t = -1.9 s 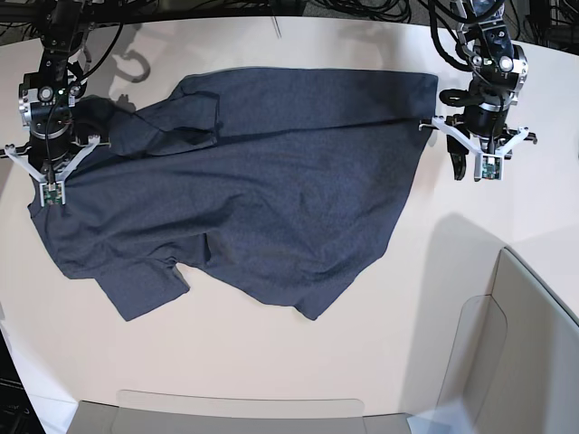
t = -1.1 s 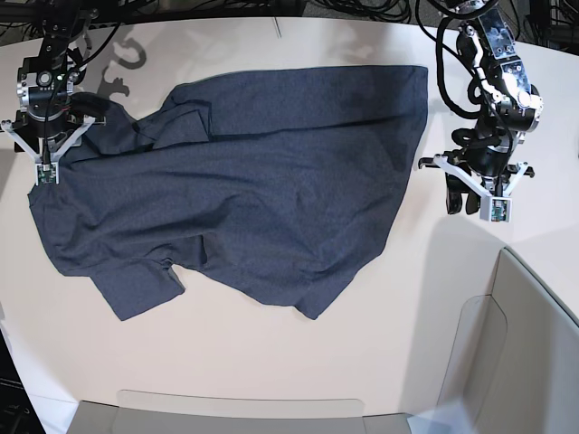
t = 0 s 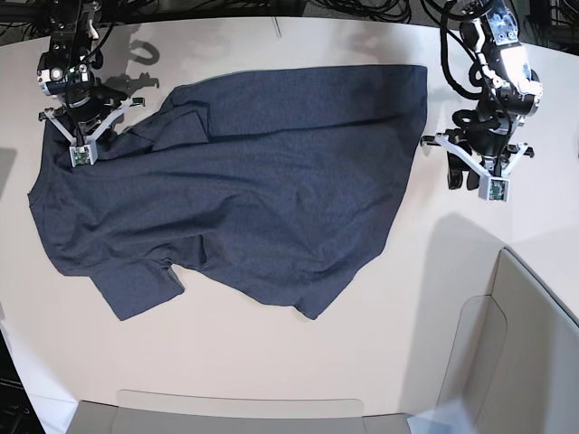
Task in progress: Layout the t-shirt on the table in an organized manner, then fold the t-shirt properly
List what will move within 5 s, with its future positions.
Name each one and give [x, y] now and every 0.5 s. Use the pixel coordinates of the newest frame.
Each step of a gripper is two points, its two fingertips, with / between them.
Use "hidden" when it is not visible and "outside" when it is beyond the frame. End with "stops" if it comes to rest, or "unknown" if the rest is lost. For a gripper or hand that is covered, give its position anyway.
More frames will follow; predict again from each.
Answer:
dark blue t-shirt: [239, 180] [237, 178] [233, 171] [231, 169] [230, 168] [230, 168] [230, 169] [230, 169] [239, 171] [242, 171] [220, 165]
robot's left gripper: [467, 190]/[453, 189] [467, 182]/[453, 182] [466, 177]/[451, 176] [454, 187]/[439, 185] [367, 272]/[366, 271] [371, 261]/[370, 260] [381, 238]/[380, 237] [391, 231]/[390, 231] [433, 214]/[432, 213] [451, 287]/[442, 287] [439, 287]/[430, 287]
robot's right gripper: [109, 118]/[109, 118] [85, 76]/[85, 76] [57, 65]/[57, 65] [29, 174]/[29, 174] [114, 283]/[114, 283] [152, 277]/[152, 277] [138, 282]/[138, 282] [90, 294]/[90, 294] [107, 272]/[107, 272] [121, 206]/[121, 206] [79, 157]/[79, 157]

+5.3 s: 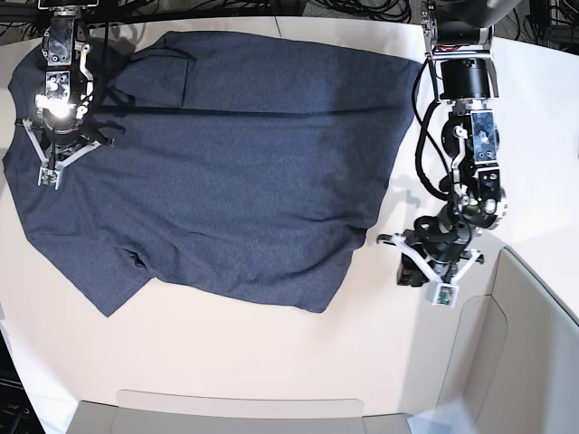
robot's left gripper: [408, 287]/[398, 286] [355, 282]/[346, 281] [348, 240]/[339, 239] [317, 207]/[308, 203] [356, 243]/[346, 242] [354, 233]/[339, 236] [355, 233]/[347, 241] [328, 223]/[318, 232] [308, 222]/[298, 231] [302, 235]/[293, 242] [318, 250]/[317, 251]
robot's right gripper: [72, 144]/[72, 144] [82, 151]/[82, 151] [83, 146]/[83, 146] [87, 144]/[87, 144] [88, 140]/[88, 140] [88, 139]/[88, 139] [98, 140]/[98, 140] [99, 138]/[99, 138] [99, 138]/[99, 138] [100, 135]/[100, 135] [101, 128]/[101, 128]

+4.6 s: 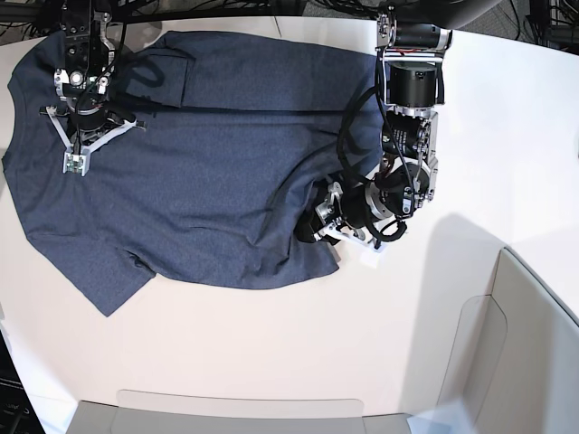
robot's left gripper: [298, 239]/[293, 243] [329, 259]/[328, 260] [369, 250]/[354, 269] [346, 302]/[341, 309] [321, 272]/[312, 275] [339, 268]/[329, 267] [373, 295]/[362, 294] [407, 317]/[398, 321] [354, 161]/[343, 159] [372, 116]/[361, 112] [392, 123]/[381, 119]
robot's right gripper: [100, 135]/[100, 135] [101, 129]/[101, 129] [111, 127]/[111, 127] [122, 128]/[122, 128] [121, 128]/[121, 128] [121, 126]/[121, 126] [156, 146]/[156, 146] [187, 213]/[187, 213] [154, 174]/[154, 174] [54, 104]/[54, 104] [31, 89]/[31, 89]

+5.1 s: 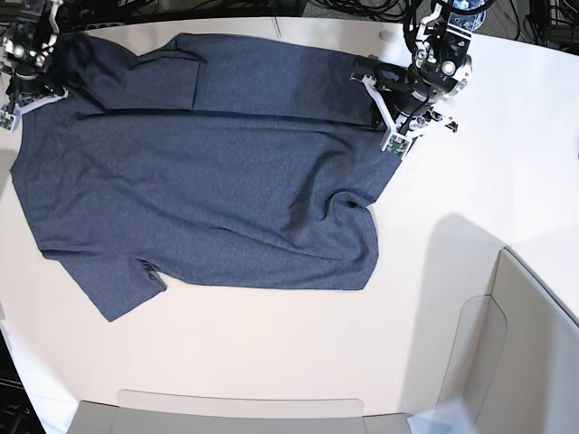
dark blue t-shirt: [207, 161] [243, 190] [252, 195] stops
robot's left gripper: [393, 122]/[382, 117] [439, 141]/[428, 138] [439, 142]/[428, 139] [420, 143]/[397, 136] [420, 141]/[398, 135] [420, 141]/[397, 134] [419, 135]/[397, 128] stops
robot's right gripper: [39, 98]/[39, 98] [76, 166]/[76, 166] [96, 175]/[96, 175] [134, 161]/[124, 158] [232, 136]/[221, 137] [249, 113]/[238, 115] [238, 108]/[228, 110] [221, 108]/[221, 108] [212, 112]/[211, 112] [228, 114]/[211, 116] [266, 119]/[249, 123]

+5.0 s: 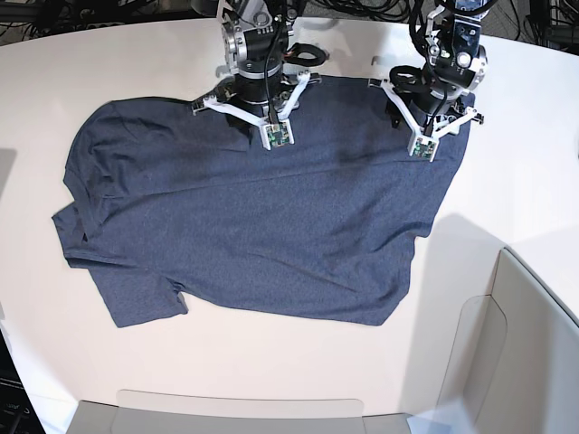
robot's left gripper: [419, 135]/[397, 128] [419, 134]/[397, 128] [419, 131]/[396, 124] [419, 131]/[396, 124] [419, 124]/[397, 117] [420, 125]/[398, 119] [419, 126]/[398, 120] [424, 120]/[402, 113] [421, 108]/[417, 106] stops
robot's right gripper: [266, 119]/[249, 123] [281, 103]/[236, 115] [248, 109]/[205, 120] [224, 111]/[214, 113] [214, 112]/[212, 113] [182, 48]/[180, 49] [158, 24]/[146, 29] [161, 14]/[148, 19] [151, 57]/[148, 58] [118, 57]/[118, 57] [107, 105]/[107, 105]

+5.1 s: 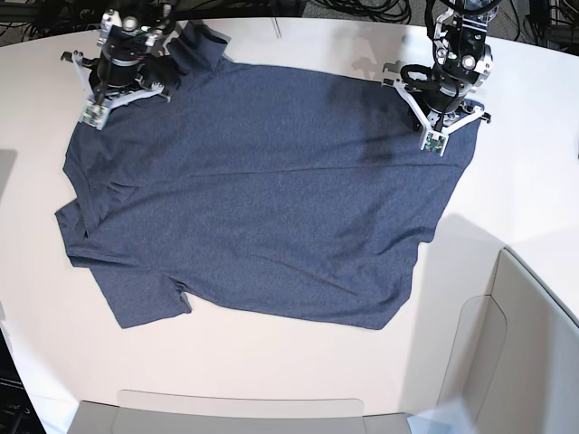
robot's left gripper: [422, 109]/[418, 108] [424, 117]/[420, 116] [422, 116]/[418, 115] [407, 106]/[403, 105] [373, 91]/[369, 89] [379, 94]/[375, 92] [383, 95]/[374, 92] [410, 104]/[401, 100] [422, 106]/[412, 103] [419, 105]/[410, 102] [414, 100]/[393, 93]
robot's right gripper: [114, 101]/[114, 101] [112, 91]/[112, 91] [94, 77]/[94, 77] [66, 83]/[66, 83] [105, 91]/[105, 91] [118, 90]/[118, 90] [81, 97]/[81, 97] [48, 103]/[48, 103] [72, 97]/[72, 97] [136, 90]/[136, 90] [114, 93]/[114, 93]

